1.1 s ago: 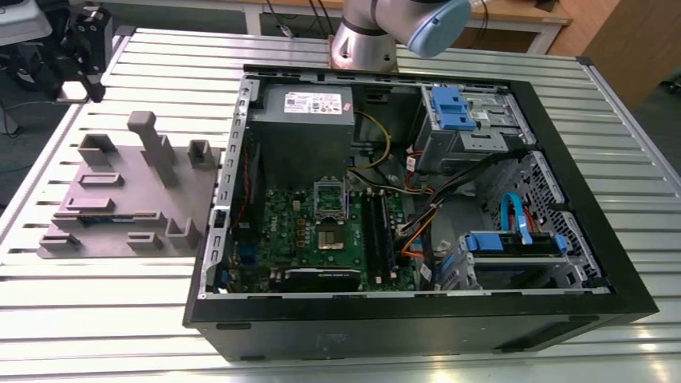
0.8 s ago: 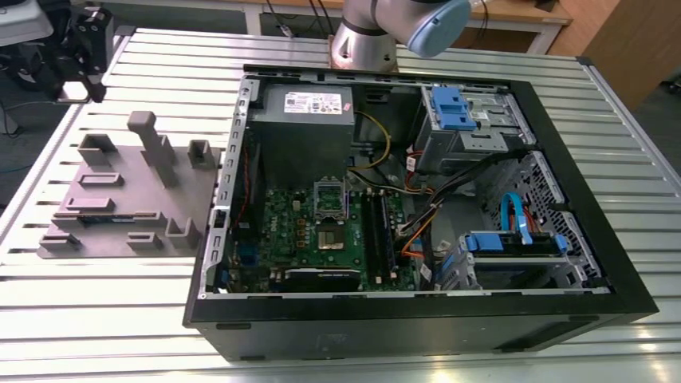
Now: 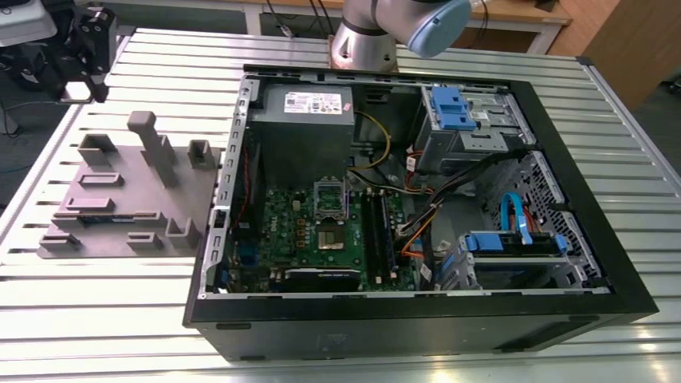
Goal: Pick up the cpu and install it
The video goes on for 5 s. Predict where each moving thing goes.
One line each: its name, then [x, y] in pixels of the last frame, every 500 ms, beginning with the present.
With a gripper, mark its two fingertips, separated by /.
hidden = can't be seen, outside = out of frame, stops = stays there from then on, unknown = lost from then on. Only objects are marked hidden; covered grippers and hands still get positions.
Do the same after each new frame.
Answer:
thin square CPU chip: [76, 101] [77, 101] [78, 101] [80, 101] [81, 101] [83, 101] [84, 101] [86, 101] [88, 102] stops
gripper: [105, 105]/[70, 105] [107, 105]/[71, 105] [108, 105]/[72, 105] [109, 105]/[73, 105] [110, 105]/[75, 105] [111, 105]/[75, 105] [112, 105]/[77, 105] [114, 105]/[78, 105] [115, 105]/[79, 105] stops

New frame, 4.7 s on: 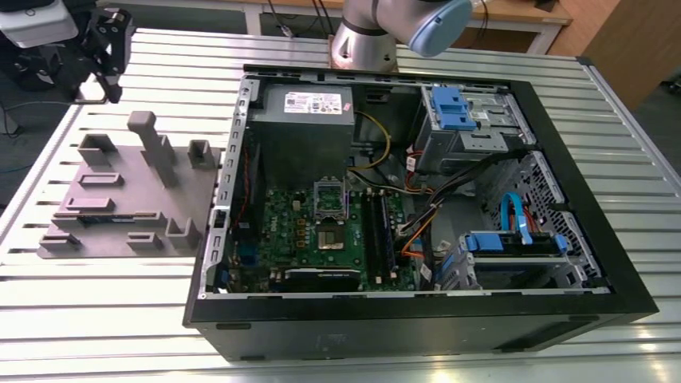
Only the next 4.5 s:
thin square CPU chip: [90, 102] [92, 102] [93, 102] [95, 102] [96, 102] [98, 102] [99, 102] stops

